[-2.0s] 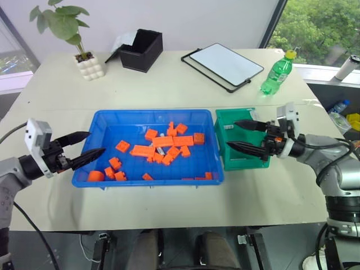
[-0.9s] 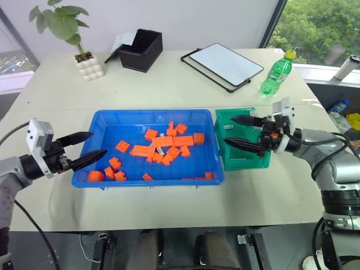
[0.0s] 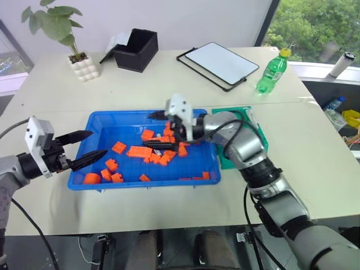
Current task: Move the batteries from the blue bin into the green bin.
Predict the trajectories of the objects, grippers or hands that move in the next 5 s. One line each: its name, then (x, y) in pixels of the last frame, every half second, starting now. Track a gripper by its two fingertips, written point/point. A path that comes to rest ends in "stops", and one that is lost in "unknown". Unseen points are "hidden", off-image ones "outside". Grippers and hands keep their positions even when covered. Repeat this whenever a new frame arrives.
flat orange brick: (139, 152) (138, 152) (136, 152) (134, 153) (133, 153) (131, 151) (118, 168) (121, 170) (124, 172) stops
left gripper: (94, 132)/(108, 150) (96, 134)/(111, 151) (96, 134)/(112, 151) (96, 133)/(113, 149) (97, 133)/(114, 149) (96, 134)/(114, 148) stops
right gripper: (147, 116)/(142, 143) (150, 129)/(142, 152) (142, 133)/(134, 154) (138, 148)/(131, 172) (137, 147)/(132, 168) (134, 146)/(131, 157) (123, 163)/(120, 175) (128, 153)/(123, 168) (133, 143)/(126, 160) (136, 146)/(130, 164) (141, 152)/(137, 167)

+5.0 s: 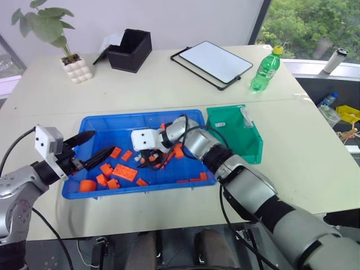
grey battery: (141, 157) (140, 156) (140, 143) (162, 118) (199, 114) (235, 110) (238, 138) (237, 151) stops
square orange brick: (161, 164) (186, 166) (192, 167) (193, 167) stops
left gripper: (96, 132)/(115, 146) (96, 131)/(115, 145) (96, 131)/(115, 145) (108, 125)/(124, 142) (127, 119)/(139, 138) (145, 113)/(154, 133) (143, 114)/(152, 133) (132, 120)/(141, 140) (115, 127)/(127, 147) (112, 128)/(127, 147) (111, 128)/(127, 147)
right gripper: (141, 152)/(137, 167) (139, 153)/(137, 160) (136, 141)/(135, 146) (159, 117)/(157, 121) (197, 111)/(195, 116) (234, 105)/(232, 110) (244, 114)/(236, 135) (198, 89)/(188, 112) (166, 119)/(163, 145) (159, 130)/(160, 154) (160, 130)/(160, 147)

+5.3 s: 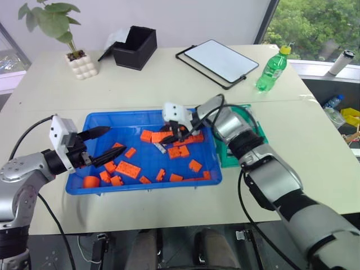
grey battery: (160, 147) (160, 147) (159, 147) (160, 147) (160, 147) (160, 147) (159, 147) (157, 150) (156, 150) (171, 109) (212, 101)
long orange brick: (162, 137) (159, 145) (158, 164) (159, 168) stops
left gripper: (111, 128)/(127, 147) (112, 127)/(127, 146) (113, 126)/(128, 145) (114, 127)/(128, 147) (114, 128)/(129, 147) (114, 128)/(130, 147) (114, 128)/(130, 147) (115, 127)/(130, 145) (113, 125)/(129, 143) (117, 117)/(133, 135) (130, 105)/(143, 124)
right gripper: (160, 130)/(159, 143) (155, 128)/(154, 147) (152, 134)/(152, 160) (153, 134)/(147, 157) (157, 136)/(152, 157) (161, 137)/(155, 158) (160, 139)/(155, 160) (157, 140)/(152, 160) (155, 147)/(152, 152) (170, 105)/(168, 112) (211, 97)/(208, 103)

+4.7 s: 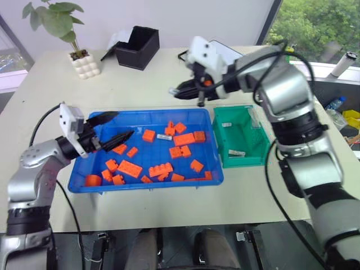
grey battery: (177, 93) (235, 106) (238, 120) (230, 133) (230, 137) (229, 138) hidden hidden hidden hidden hidden
left gripper: (119, 113)/(134, 131) (137, 100)/(149, 120) (155, 109)/(163, 131) (149, 109)/(157, 132) (130, 113)/(141, 136) (116, 117)/(131, 140) (114, 116)/(131, 138) (115, 116)/(131, 136) (114, 114)/(130, 135) (112, 112)/(129, 133) (112, 110)/(129, 130)
right gripper: (176, 89)/(174, 96) (235, 102)/(231, 108) (238, 117)/(235, 121) (241, 97)/(228, 114) (191, 97)/(179, 116) (167, 114)/(155, 131) (159, 119)/(150, 140) (162, 124)/(156, 146) (161, 130)/(156, 151) (163, 131)/(159, 148) (165, 138)/(163, 145)

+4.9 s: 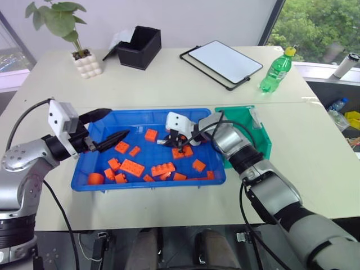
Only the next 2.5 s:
grey battery: (165, 142) (164, 143) (187, 123) (210, 103) (231, 108) (235, 130)
left gripper: (112, 110)/(129, 130) (111, 109)/(129, 130) (123, 109)/(139, 130) (135, 109)/(148, 131) (145, 107)/(156, 129) (152, 106)/(161, 128)
right gripper: (165, 138)/(163, 145) (165, 138)/(163, 145) (188, 119)/(186, 125) (212, 100)/(209, 106) (235, 102)/(228, 108) (244, 116)/(231, 126)

